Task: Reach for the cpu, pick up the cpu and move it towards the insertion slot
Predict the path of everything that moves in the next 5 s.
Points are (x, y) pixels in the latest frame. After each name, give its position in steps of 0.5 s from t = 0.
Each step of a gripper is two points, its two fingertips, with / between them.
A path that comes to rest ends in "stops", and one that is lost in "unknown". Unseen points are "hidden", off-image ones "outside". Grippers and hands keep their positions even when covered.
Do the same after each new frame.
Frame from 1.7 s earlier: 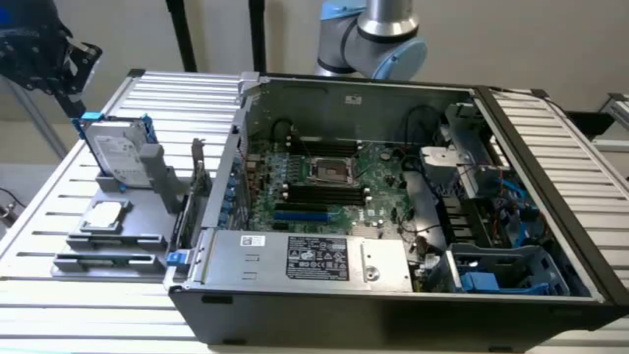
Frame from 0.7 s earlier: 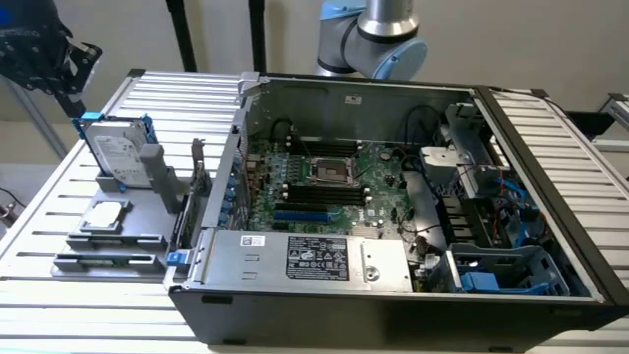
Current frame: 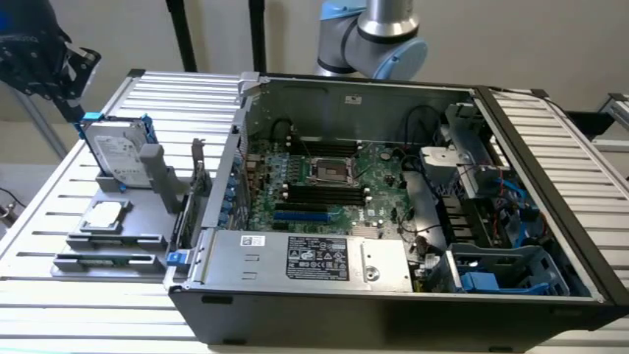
gripper: (76, 120)/(76, 120) (70, 132)/(70, 132) (66, 140)/(66, 140) (58, 146)/(57, 146) (51, 148)/(50, 148) (54, 145)/(53, 145) (58, 144)/(50, 144) (66, 144)/(41, 144) (72, 143)/(33, 142) stops

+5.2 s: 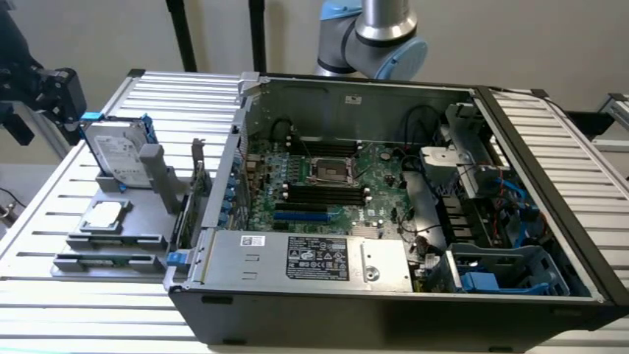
gripper: (74, 142)/(30, 142) (76, 144)/(32, 144) (79, 149)/(36, 149) (83, 154)/(41, 154) (88, 159)/(46, 159) (92, 164)/(51, 164) (95, 168)/(55, 168) (98, 172)/(59, 173) (101, 177)/(62, 178) (103, 182)/(64, 182) (105, 186)/(67, 187)

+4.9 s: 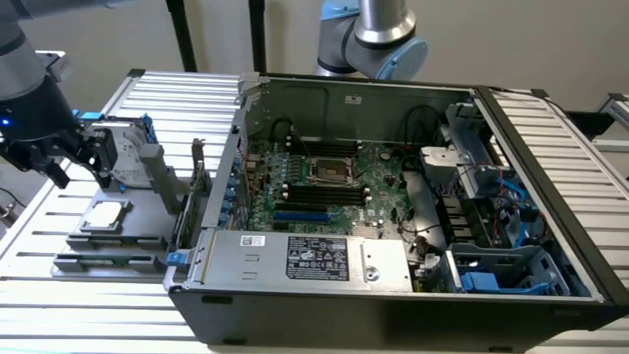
gripper: (105, 185)/(67, 186) (107, 189)/(69, 190) (109, 193)/(72, 194) (111, 197)/(75, 198) (113, 201)/(77, 201) (115, 204)/(78, 205) (118, 208)/(79, 207) (118, 210)/(79, 208) stops

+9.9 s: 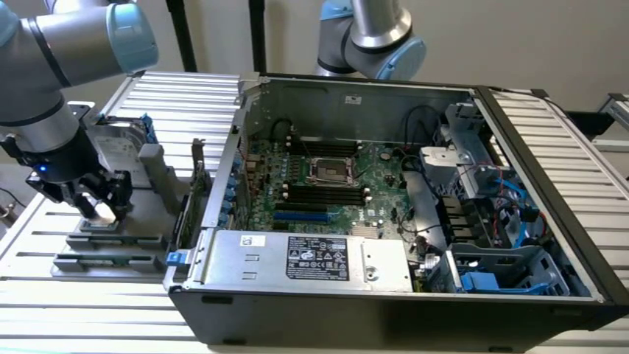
square silver CPU: (104, 214) (104, 214) (102, 212) (98, 206) (93, 199) (89, 189) (86, 179) (85, 168) (91, 157) (101, 147) (115, 140)
gripper: (119, 216)/(91, 215) (119, 216)/(91, 215) (118, 216)/(92, 215) (115, 210)/(87, 209) (109, 202)/(81, 201) (106, 192)/(77, 191) (104, 183)/(74, 182) (103, 173)/(72, 171) (111, 162)/(79, 161) (121, 150)/(88, 149) (132, 138)/(98, 137)

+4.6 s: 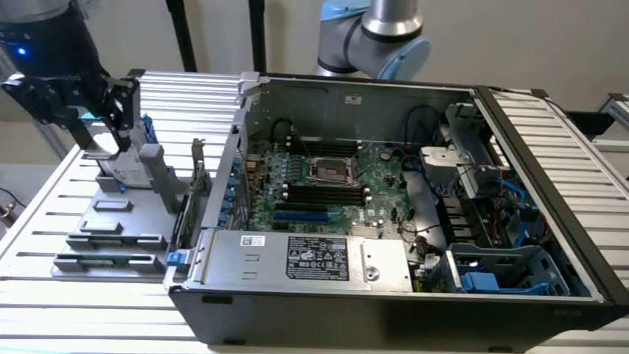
square silver CPU: (103, 146) (118, 139) (133, 132) (148, 126) (165, 120) (183, 119) (201, 119) (219, 119) (237, 120) (254, 120) (270, 121)
gripper: (123, 147)/(89, 146) (135, 136)/(100, 134) (150, 128)/(115, 127) (167, 125)/(132, 123) (185, 122)/(149, 121) (202, 121)/(167, 120) (220, 122)/(185, 120) (238, 122)/(203, 120) (256, 122)/(220, 121) (273, 123)/(238, 121) (291, 124)/(256, 122)

